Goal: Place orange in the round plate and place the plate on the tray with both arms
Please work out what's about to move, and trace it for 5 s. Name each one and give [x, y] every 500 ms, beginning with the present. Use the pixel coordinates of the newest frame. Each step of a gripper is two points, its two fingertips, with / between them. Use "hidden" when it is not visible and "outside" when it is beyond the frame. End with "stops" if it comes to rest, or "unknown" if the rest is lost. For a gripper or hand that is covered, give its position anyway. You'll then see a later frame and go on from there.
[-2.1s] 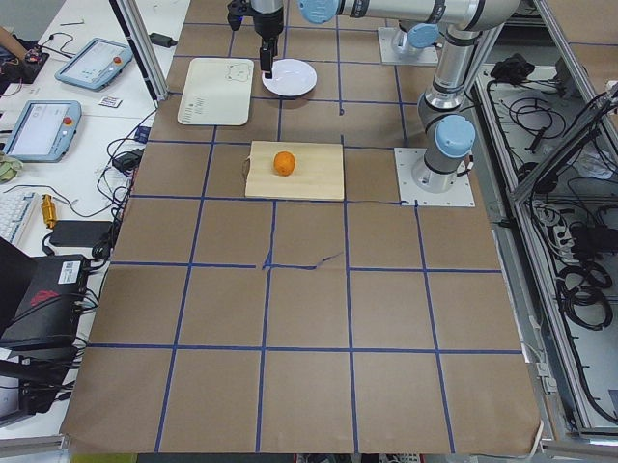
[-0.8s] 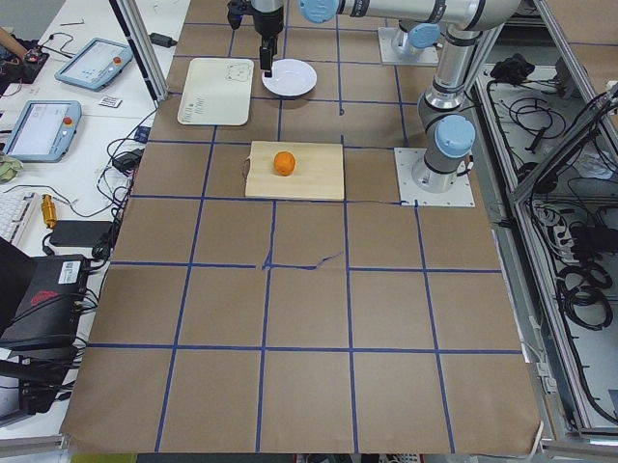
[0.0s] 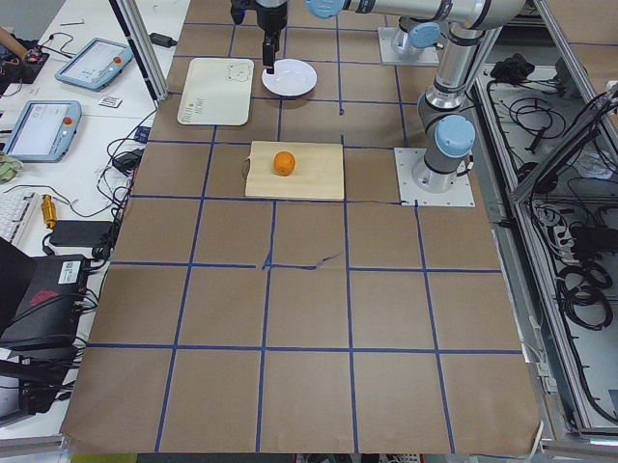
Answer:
orange: [284, 163] [284, 163] [284, 163] [284, 163] [284, 163] [284, 163] [284, 163] [284, 163] [285, 160] [282, 134] [280, 107]
robot's left gripper: [272, 75]/[276, 53] [273, 74]/[278, 53] [274, 75]/[279, 53] [274, 74]/[279, 53] [270, 92]/[273, 71] [274, 142]/[275, 121] [284, 163]/[284, 142] [285, 168]/[285, 148] [285, 172]/[285, 153] [282, 165]/[283, 150] [276, 123]/[274, 109]

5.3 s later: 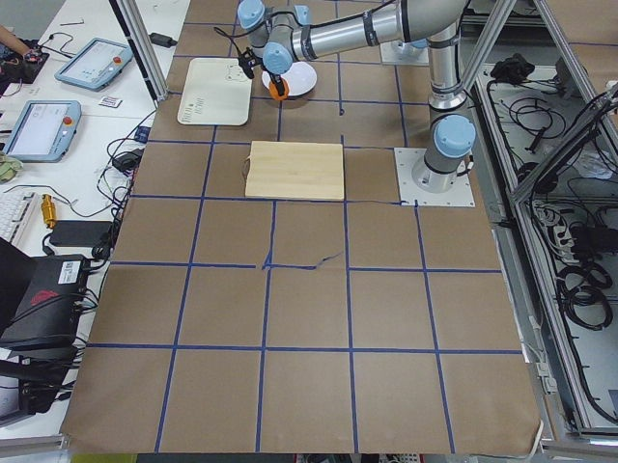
orange: [278, 89] [283, 81] [288, 73] [288, 74] [288, 75] [288, 75] [288, 75] [288, 75] [288, 76] [289, 79] [283, 82]
robot's left gripper: [283, 95]/[277, 82] [288, 78]/[280, 65] [294, 77]/[286, 64] [289, 80]/[280, 64] [280, 81]/[274, 63] [298, 59]/[292, 40] [278, 60]/[275, 41] [271, 67]/[271, 49] stops
robot's right gripper: outside outside outside [266, 2]/outside [272, 29]/[274, 25] [281, 47]/[283, 45] [284, 54]/[286, 54] [289, 61]/[291, 61] [291, 66]/[293, 66] stops

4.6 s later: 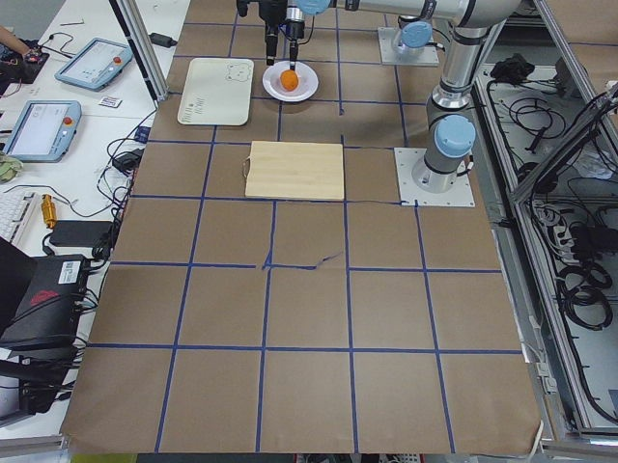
orange: [289, 80] [281, 82] [275, 83] [272, 81] [258, 76] [223, 64] [214, 73] [206, 83] stops
white round plate: [291, 81] [282, 78] [276, 75] [274, 73] [261, 67] [227, 55] [218, 64] [211, 74] [207, 80] stops
robot's right gripper: [294, 72]/[294, 73] [288, 68]/[288, 68] [281, 63]/[281, 63] [280, 60]/[280, 61] [271, 53]/[272, 53] [236, 41]/[236, 42] [217, 55]/[218, 55] [216, 62]/[216, 63] [213, 60]/[219, 64] [211, 46]/[221, 48] [231, 16]/[237, 4]

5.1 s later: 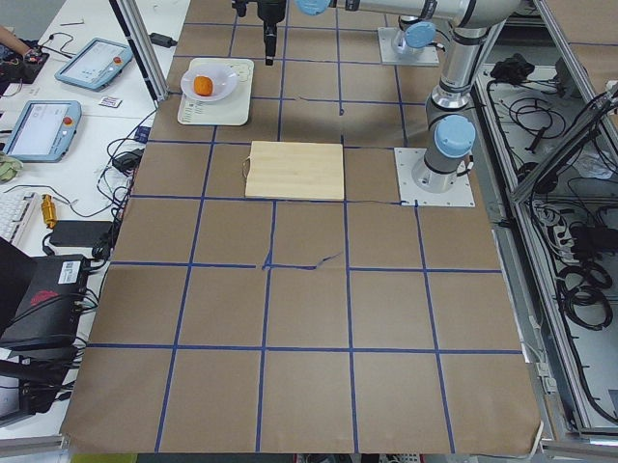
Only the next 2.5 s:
robot's right gripper: [235, 11]/outside outside outside outside outside outside

